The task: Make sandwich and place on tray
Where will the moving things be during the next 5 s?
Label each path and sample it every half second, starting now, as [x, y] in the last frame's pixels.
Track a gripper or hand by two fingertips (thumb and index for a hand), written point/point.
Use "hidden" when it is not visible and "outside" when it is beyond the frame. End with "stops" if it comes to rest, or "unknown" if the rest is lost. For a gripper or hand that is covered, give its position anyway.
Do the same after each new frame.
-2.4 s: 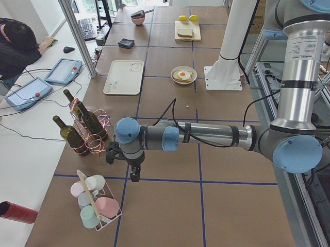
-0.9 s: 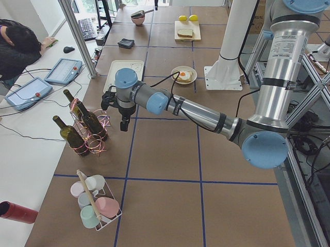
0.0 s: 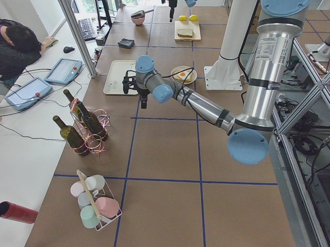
plain bread slice: [185, 33] [185, 33] [185, 33] [185, 33] [185, 33] [185, 33] [185, 34] [185, 34] [178, 36] [172, 38] [170, 48]
robot's left gripper: [143, 107]/[144, 94] [147, 105]/[147, 91] [147, 103]/[147, 90] [148, 102]/[147, 89] [148, 103]/[147, 89] [148, 103]/[147, 89] [148, 103]/[147, 90] [148, 103]/[147, 90] [149, 104]/[148, 91] [153, 102]/[152, 89] [154, 101]/[153, 88]
robot's right gripper: [171, 23]/[172, 20] [178, 25]/[179, 22] [182, 29]/[182, 26] [184, 31]/[185, 28] [186, 32]/[186, 29] [186, 32]/[186, 30] [186, 32]/[186, 31] [186, 32]/[186, 31] [183, 31]/[183, 31] [175, 33]/[175, 33] [169, 41]/[169, 41]

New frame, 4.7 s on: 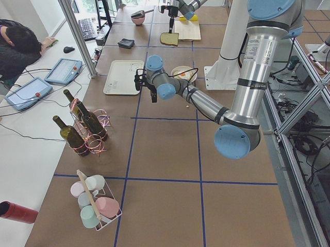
plain bread slice: [169, 39] [171, 54] [180, 66] [183, 71] [183, 73] hidden hidden [183, 73] stops
human hand on the right: [53, 43]/[57, 40] [53, 43]/[57, 40] [53, 43]/[57, 40] [53, 43]/[57, 40] [53, 43]/[57, 40] [53, 43]/[57, 40] [49, 43]/[54, 41] [38, 45]/[43, 45] [34, 49]/[37, 52] [32, 54]/[32, 58] [31, 54]/[32, 58]
human hand on the left: outside outside outside outside outside outside outside [39, 45]/[45, 46] [31, 51]/[36, 53] [23, 57]/[27, 59] [23, 56]/[28, 58]
robot's left gripper: [153, 102]/[152, 89] [154, 100]/[153, 88] [154, 100]/[152, 87] [154, 99]/[153, 86] [157, 94]/[156, 82] [167, 89]/[165, 78] [176, 87]/[175, 78] [180, 87]/[180, 80] [182, 87]/[182, 82] [185, 87]/[184, 83] [185, 86]/[185, 83]
robot's right gripper: [171, 34]/[171, 34] [171, 49]/[171, 49] [182, 63]/[182, 64] [183, 67]/[183, 67] [180, 62]/[180, 62] [173, 54]/[173, 50] [168, 44]/[167, 39] [167, 40]/[165, 34] stops

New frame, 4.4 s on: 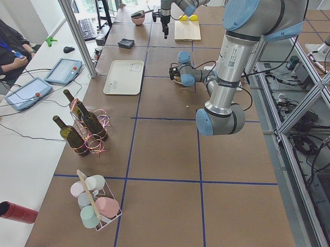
plain bread slice: [183, 73] [183, 73] [183, 73] [183, 72] [183, 70] hidden hidden [133, 67] [125, 70] [122, 71] [122, 73]
round white plate: [184, 75] [184, 75] [184, 75] [184, 74] [181, 72] [171, 70] [156, 69] [137, 69] [127, 71] [124, 73] [124, 74]
bread slice with fried egg: [183, 76] [183, 76] [183, 76] [183, 75] [183, 74] hidden hidden [133, 71] [126, 73] [123, 75] [123, 76]
robot's left gripper: [185, 87]/[184, 83] [185, 86]/[185, 82] [185, 86]/[185, 83] [185, 84]/[185, 84] [185, 79]/[185, 79] [177, 75]/[177, 75] [159, 78]/[159, 77] [146, 76]/[146, 76] [137, 76]/[137, 76] [135, 78]/[135, 77] [135, 79]/[135, 79]
robot's right gripper: [166, 39]/[164, 33] [166, 39]/[164, 33] [166, 38]/[164, 32] [165, 38]/[164, 32] [164, 35]/[163, 29] [163, 29]/[161, 23] [162, 19]/[159, 14] [160, 12]/[157, 7] [160, 8]/[157, 4] stops

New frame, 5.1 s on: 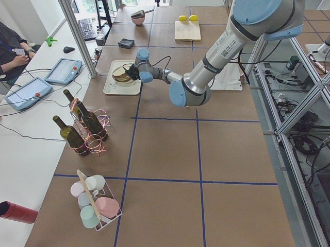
robot's left gripper: [136, 79]/[135, 78] [143, 82]/[137, 75] [149, 86]/[144, 76] [148, 99]/[146, 87] [138, 122]/[140, 109] [129, 150]/[135, 137] [133, 168]/[140, 152] [142, 177]/[146, 159] stops
robot's right gripper: [160, 7]/[157, 3] [160, 8]/[157, 4] [160, 7]/[158, 3] [161, 4]/outside [166, 3]/outside [168, 3]/outside [168, 4]/[167, 0] [168, 4]/[168, 1] [168, 4]/[168, 0] [167, 1]/outside [166, 0]/outside

